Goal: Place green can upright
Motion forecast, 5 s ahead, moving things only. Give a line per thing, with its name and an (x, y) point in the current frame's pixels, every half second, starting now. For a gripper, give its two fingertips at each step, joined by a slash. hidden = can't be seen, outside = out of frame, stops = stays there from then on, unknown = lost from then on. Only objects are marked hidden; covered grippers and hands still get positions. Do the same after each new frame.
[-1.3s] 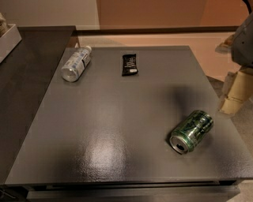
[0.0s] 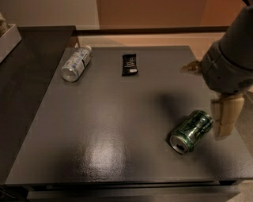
green soda can: (191, 132) (191, 132) (191, 132) (191, 132) (190, 130) (188, 125) (186, 115) (184, 107) (183, 103) (182, 100) (186, 98)
robot gripper: (181, 69)/(218, 139) (172, 85)/(219, 149) (163, 101)/(220, 159) (164, 113)/(211, 161) (167, 120)/(201, 155) (169, 120)/(191, 145) (169, 110)/(184, 133) (168, 100)/(177, 122) (168, 94)/(174, 114) (171, 90)/(172, 109) (177, 87)/(175, 105)

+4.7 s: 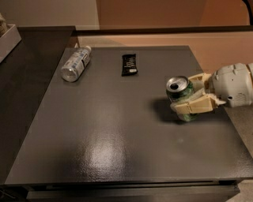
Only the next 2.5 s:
green soda can: (182, 99) (187, 97) (192, 97) (196, 97) stops
robot gripper: (172, 88)/(172, 107) (179, 87)/(177, 104) (184, 86)/(183, 103) (188, 87)/(187, 103) (189, 87)/(188, 103) (191, 78)/(197, 117)

